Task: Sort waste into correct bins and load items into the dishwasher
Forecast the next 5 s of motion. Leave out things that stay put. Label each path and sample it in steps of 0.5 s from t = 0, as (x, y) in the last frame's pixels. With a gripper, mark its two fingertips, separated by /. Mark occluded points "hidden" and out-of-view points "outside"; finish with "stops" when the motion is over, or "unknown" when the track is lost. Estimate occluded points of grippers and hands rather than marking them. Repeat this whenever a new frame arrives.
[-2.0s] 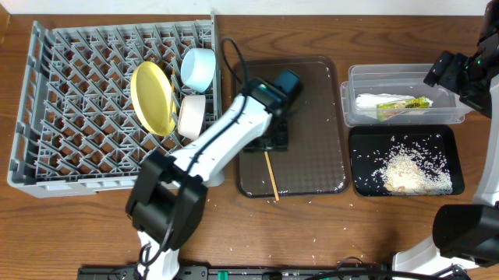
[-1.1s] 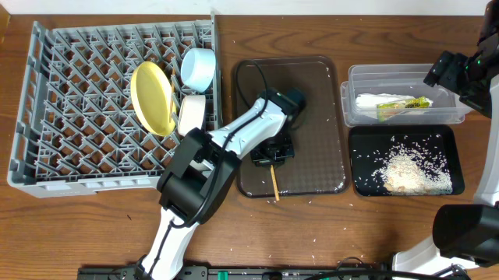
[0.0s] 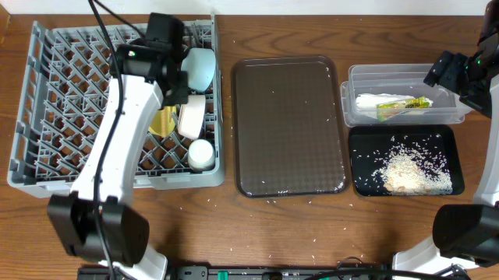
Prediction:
robot's left gripper: (162, 94)/(163, 94) (147, 106)/(164, 108) (140, 109)/(169, 110) (132, 116)/(172, 112) (132, 123)/(175, 118) (110, 96)/(157, 94) (109, 154)/(151, 147) (119, 160)/(158, 154) stops

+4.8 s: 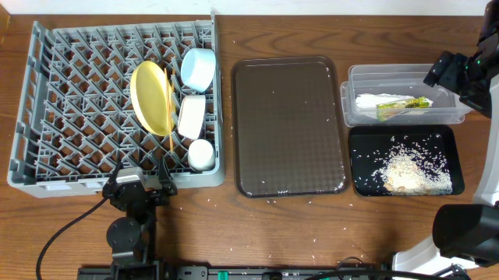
robot's right gripper: (436, 82)/(479, 106) (444, 70)/(488, 93) (429, 36)/(482, 49) (396, 118)/(444, 125) (379, 147)/(422, 150) (372, 154)/(414, 156) (370, 157)/(411, 160) stops

